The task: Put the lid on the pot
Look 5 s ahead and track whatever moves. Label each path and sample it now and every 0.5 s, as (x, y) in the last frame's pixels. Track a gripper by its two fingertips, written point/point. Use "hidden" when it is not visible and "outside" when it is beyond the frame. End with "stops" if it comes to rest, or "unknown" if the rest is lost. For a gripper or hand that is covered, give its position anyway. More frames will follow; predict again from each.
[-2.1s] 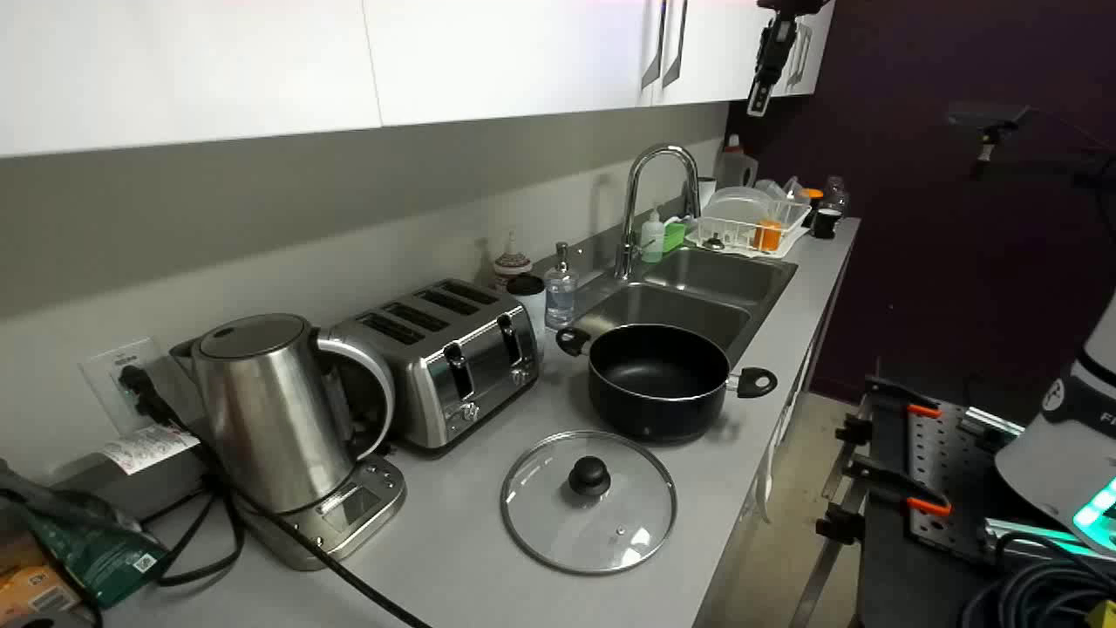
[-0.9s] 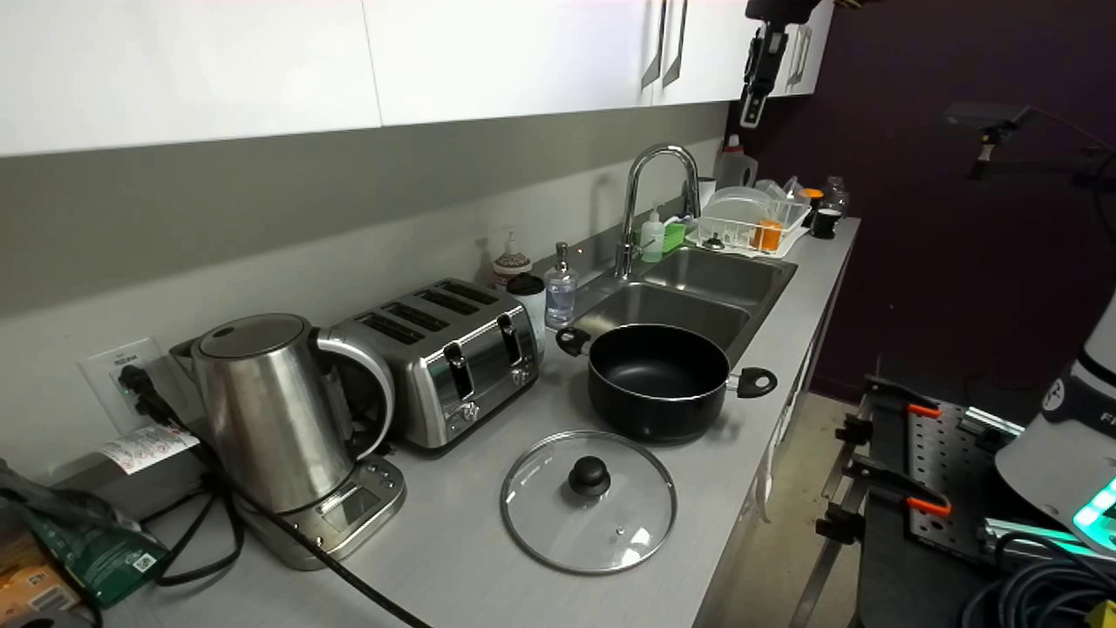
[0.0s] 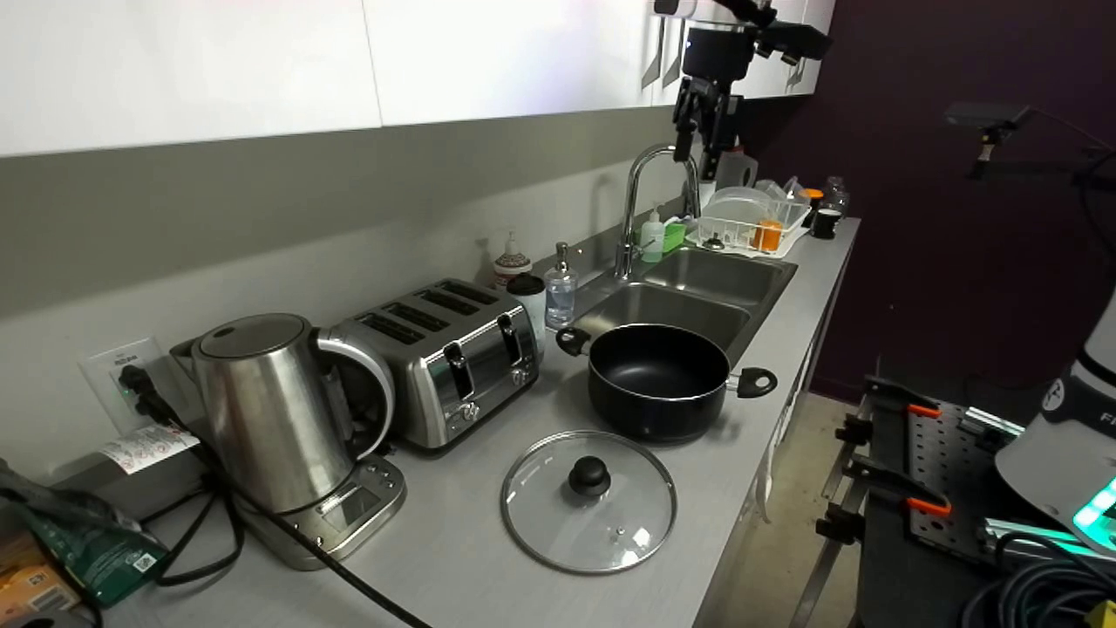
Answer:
gripper: (679, 160)/(701, 181) (651, 189)/(684, 214) (634, 220)/(677, 245) (617, 265)/(665, 290) (602, 306)/(652, 329) (579, 337)/(628, 358) (561, 367)/(612, 388) (560, 396)/(612, 416) (552, 416)/(605, 435) (541, 435)/(593, 453) (544, 449)/(597, 466)

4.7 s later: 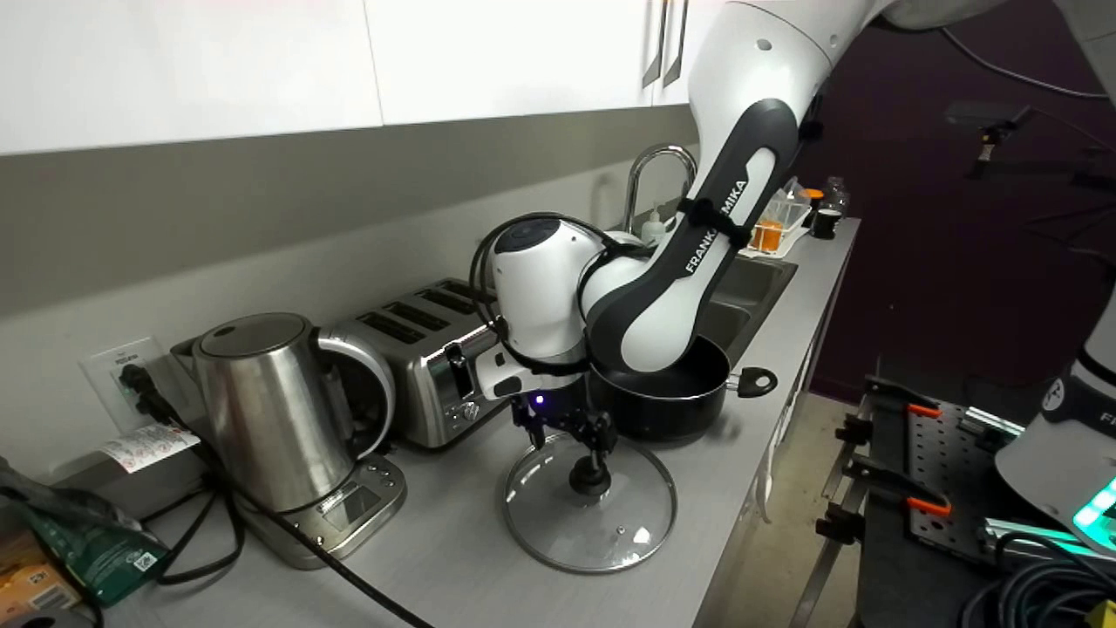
gripper: (541, 444)/(594, 461) (544, 449)/(597, 466) (548, 457)/(602, 473) (552, 460)/(608, 476) (558, 453)/(613, 468) (584, 458)/(615, 466) (603, 454)/(605, 455) (601, 453)/(613, 456) (589, 448)/(633, 457) (591, 449)/(648, 459) (596, 449)/(653, 458)

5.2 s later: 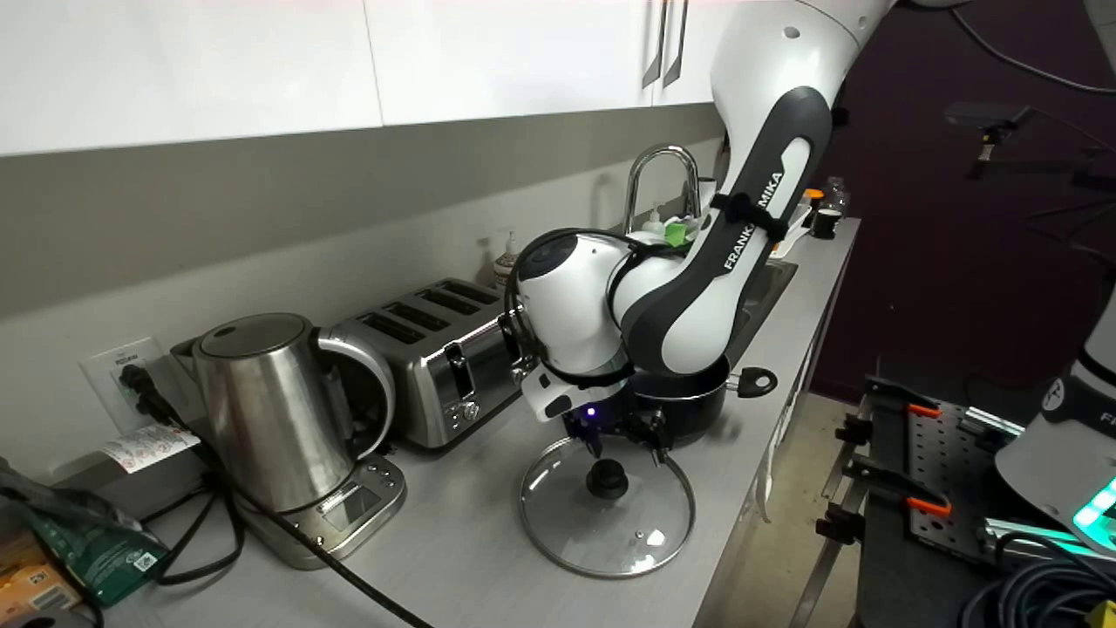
glass lid with black knob: (607, 504) (607, 504) (607, 504) (606, 504) (600, 502) (599, 506) (605, 523) (594, 535) (586, 494) (578, 450) (572, 406)
gripper: (599, 451)/(655, 459) (600, 452)/(656, 457) (576, 459)/(633, 467) (573, 468)/(631, 478) (574, 472)/(625, 481) (580, 469)/(612, 475) (586, 487)/(620, 492) (573, 495)/(610, 500) (554, 467)/(593, 474) (547, 415)/(588, 426) (555, 356)/(594, 371)

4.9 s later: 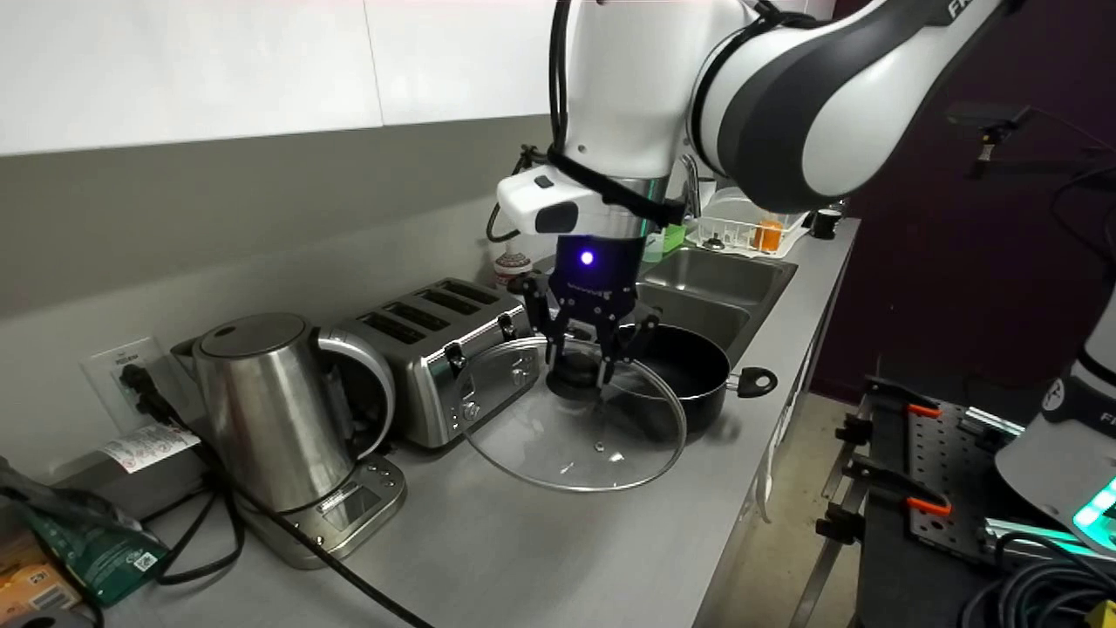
glass lid with black knob: (572, 412) (571, 372) (577, 345) (591, 337) (606, 329) (620, 321) (638, 319) (657, 318) (667, 319) (673, 320) (666, 329)
gripper: (554, 363)/(594, 378) (561, 322)/(594, 338) (572, 302)/(593, 318) (597, 301)/(607, 315) (617, 298)/(621, 310) (631, 290)/(627, 299) (649, 290)/(641, 296) (671, 295)/(660, 300) (684, 291)/(672, 294) (690, 296)/(677, 299) (679, 308)/(665, 312)

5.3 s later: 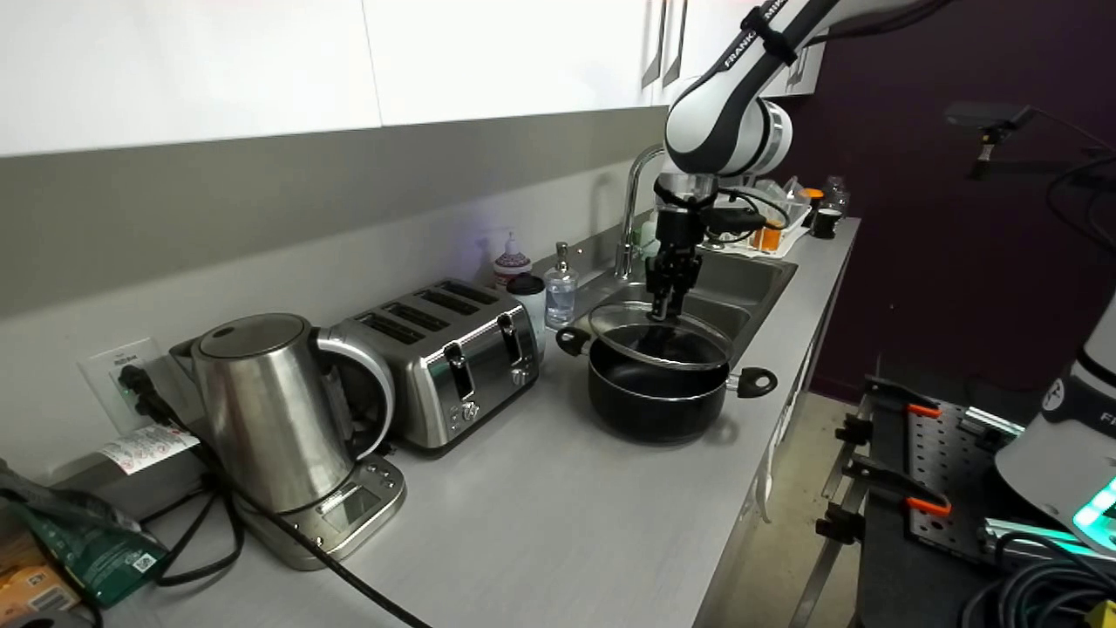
gripper: (675, 313)/(660, 318) (671, 321)/(655, 328) (668, 327)/(652, 334) (667, 333)/(651, 340) (667, 333)/(651, 340) (669, 334)/(653, 342) (672, 334)/(656, 342) (674, 334)/(658, 342) (678, 332)/(661, 339) (683, 322)/(655, 334) (683, 315)/(653, 329)

